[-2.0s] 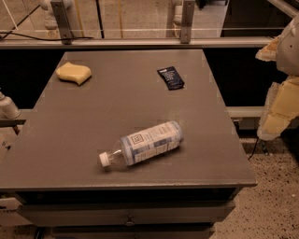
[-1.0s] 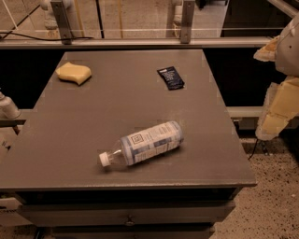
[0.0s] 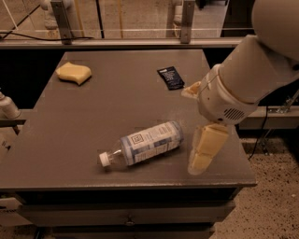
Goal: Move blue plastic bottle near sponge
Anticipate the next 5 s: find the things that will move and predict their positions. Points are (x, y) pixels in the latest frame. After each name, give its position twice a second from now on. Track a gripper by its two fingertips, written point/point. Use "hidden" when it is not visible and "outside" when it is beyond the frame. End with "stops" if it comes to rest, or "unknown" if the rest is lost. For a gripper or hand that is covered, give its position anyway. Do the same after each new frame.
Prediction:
clear plastic bottle with blue label: (144, 144) (144, 144) (144, 144) (144, 147) (145, 151) (144, 141) (145, 123) (145, 121) (144, 101) (141, 78) (134, 63)
robot gripper with yellow fingers: (193, 172)/(182, 94) (170, 179)/(159, 102) (156, 181)/(145, 107) (153, 178)/(143, 122) (150, 169)/(143, 132) (149, 159)/(145, 124) (151, 142)/(147, 105) (151, 139)/(147, 102) (149, 119)/(147, 84) (144, 96)/(145, 64) (137, 80)/(138, 53)

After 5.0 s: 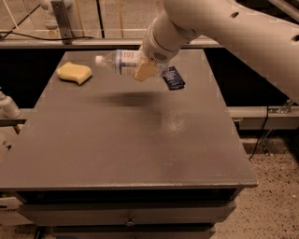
clear plastic bottle with blue label: (134, 63) (125, 60) (120, 59) (119, 60) (117, 60) (113, 59) (107, 58) (102, 60) (102, 61) (102, 62) (103, 65)
robot gripper with yellow fingers: (137, 80)/(138, 53) (127, 76)/(130, 50) (122, 74)/(126, 50) (119, 74)/(124, 50) (116, 73)/(121, 51) (112, 71)/(118, 49) (105, 70)/(112, 49) (100, 72)/(107, 51) (100, 73)/(107, 52) (100, 73)/(107, 52) (97, 77)/(107, 50)

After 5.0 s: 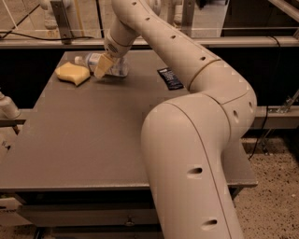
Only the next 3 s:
robot gripper with yellow fingers: (97, 77)/(107, 50) (94, 78)/(108, 45) (98, 73)/(112, 41) (114, 68)/(129, 38) (132, 69)/(150, 39) (153, 68)/(179, 39) (172, 66)/(205, 38)

